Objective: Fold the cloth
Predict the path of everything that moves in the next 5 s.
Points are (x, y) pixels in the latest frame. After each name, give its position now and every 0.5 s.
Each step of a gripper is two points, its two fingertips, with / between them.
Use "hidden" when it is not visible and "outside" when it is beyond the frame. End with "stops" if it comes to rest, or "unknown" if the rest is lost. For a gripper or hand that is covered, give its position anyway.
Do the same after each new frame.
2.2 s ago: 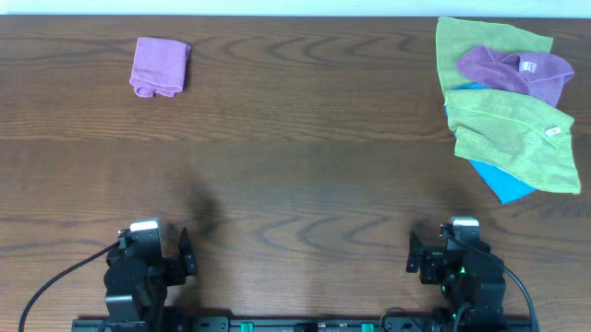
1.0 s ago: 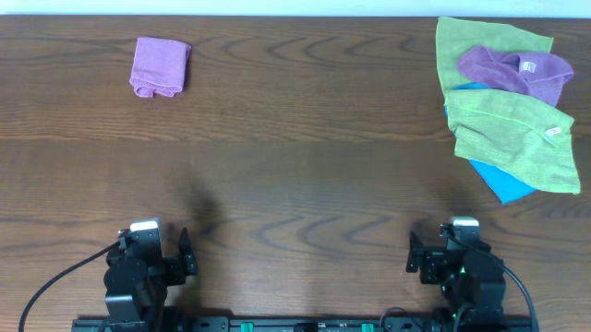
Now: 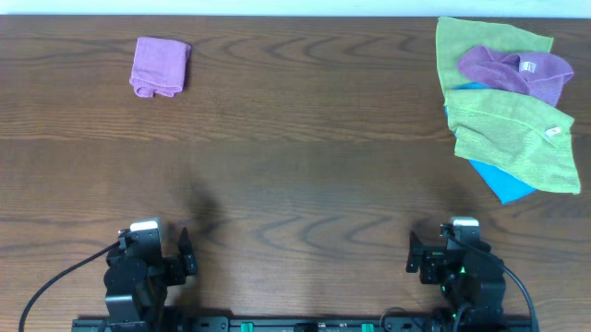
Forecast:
green cloth with white tag: (514, 138) (514, 138) (514, 138) (514, 138) (514, 138) (514, 138) (514, 138) (514, 138) (514, 138) (514, 127) (492, 127)
robot's right gripper: (412, 234)/(460, 235) (412, 234)/(459, 235) (416, 226)/(464, 231) (431, 178)/(482, 186) (449, 150)/(501, 161) (462, 128)/(511, 141) (447, 135)/(493, 141) (446, 133)/(483, 137) (454, 133)/(487, 138) (468, 136)/(468, 136) (490, 122)/(490, 122)

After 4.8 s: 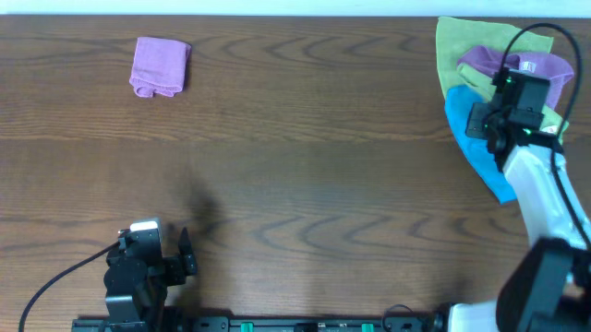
green cloth with white tag: (513, 113) (461, 149) (366, 165) (343, 147) (347, 154) (330, 160) (330, 160) (330, 160) (330, 160) (329, 161) (325, 163)
robot's right gripper: (490, 114)/(490, 114) (457, 131)/(457, 131) (372, 139)/(372, 139) (340, 122)/(342, 121) (346, 186)/(381, 165) (333, 185)/(369, 164) (295, 211)/(323, 188) (279, 233)/(301, 208) (281, 226)/(300, 205) (287, 217)/(304, 198) (296, 208)/(296, 208)

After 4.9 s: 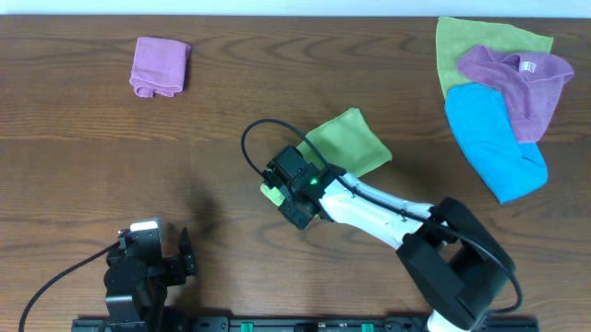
green cloth with white tag: (327, 163) (316, 160) (304, 164) stops
robot's left gripper: (144, 230)/(190, 227) (144, 230)/(190, 227) (144, 230)/(190, 227) (144, 230)/(190, 226) (161, 211)/(206, 211) (210, 197)/(241, 190) (231, 205)/(253, 187) (241, 205)/(259, 188) (257, 207)/(277, 190) (258, 207)/(279, 190) (268, 199)/(269, 198)
robot's right gripper: (295, 208)/(297, 206) (280, 188)/(281, 187) (248, 157)/(253, 152) (285, 167)/(323, 150) (329, 146)/(364, 147) (354, 164)/(382, 172) (350, 165)/(378, 172) stops

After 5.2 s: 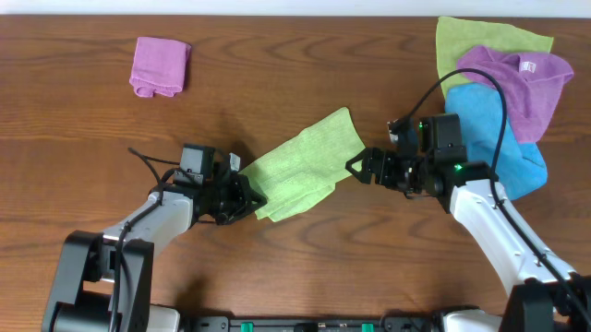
green cloth with white tag: (303, 167) (303, 167) (303, 167) (305, 167) (308, 168) (308, 167) (308, 167) (307, 164) (304, 168) (299, 160) (298, 147)
robot's left gripper: (268, 198)/(269, 197) (255, 206)/(265, 198) (246, 196)/(262, 186) (265, 197)/(266, 197) (271, 192)/(271, 192) (273, 190)/(273, 190) (273, 190)/(274, 190) (265, 185)/(265, 185) (260, 182)/(260, 182) (249, 141)/(249, 141) (242, 118)/(243, 118)
robot's right gripper: (347, 165)/(375, 173) (347, 166)/(375, 173) (347, 166)/(375, 173) (348, 165)/(377, 173) (358, 160)/(391, 167) (354, 160)/(383, 168) (354, 160)/(362, 162) (360, 154)/(360, 154) (365, 144)/(365, 144) (370, 130)/(370, 130) (372, 106)/(372, 106)

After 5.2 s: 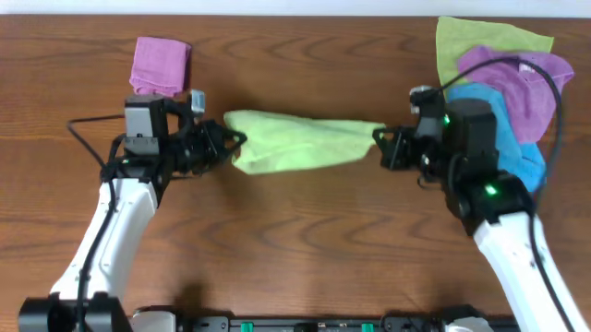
green cloth with white tag: (297, 141) (305, 187) (299, 172) (293, 161) (288, 159) (288, 159) (288, 159) (289, 159) (291, 159) (294, 161) (295, 162)
robot's left gripper: (245, 137)/(245, 136) (246, 168)/(246, 168) (242, 152)/(242, 152) (226, 145)/(253, 130) (210, 159)/(237, 141) (202, 171)/(231, 152) (211, 164)/(239, 147) (229, 161)/(243, 150) (241, 170)/(242, 169) (246, 173)/(246, 172) (245, 177)/(246, 176)
robot's right gripper: (375, 134)/(375, 134) (380, 166)/(380, 166) (359, 129)/(359, 129) (343, 104)/(364, 107) (301, 131)/(320, 130) (305, 147)/(325, 149) (309, 146)/(329, 147) (310, 148)/(330, 149) (319, 161)/(341, 163) (332, 183)/(357, 188) (339, 202)/(362, 211)

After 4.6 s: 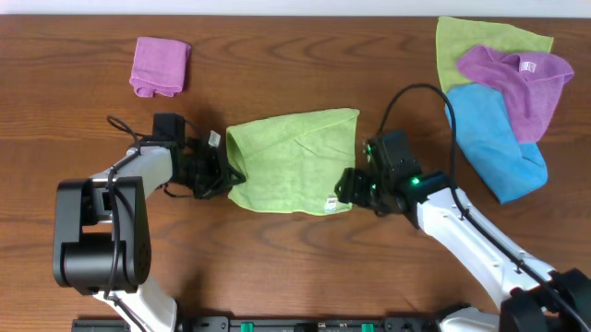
green cloth with white tag: (295, 162) (295, 162) (295, 162) (294, 162) (288, 137) (290, 102) (292, 84) (295, 109) (291, 132) (295, 164) (292, 172)
robot's left gripper: (246, 176)/(246, 176) (245, 176)/(246, 175) (245, 176)/(246, 176) (245, 171)/(245, 170) (233, 118)/(233, 117) (228, 84)/(229, 83) (230, 51)/(231, 51) (237, 115)/(237, 114) (234, 152)/(235, 152) (239, 193)/(240, 193) (237, 200)/(238, 200)
robot's right gripper: (336, 189)/(361, 196) (339, 202)/(361, 211) (330, 194)/(344, 200) (337, 192)/(337, 192) (343, 113)/(343, 113) (361, 83)/(361, 83) (361, 48)/(361, 48) (363, 106)/(363, 106) (355, 149)/(355, 149) (358, 192)/(358, 192) (353, 194)/(353, 194)

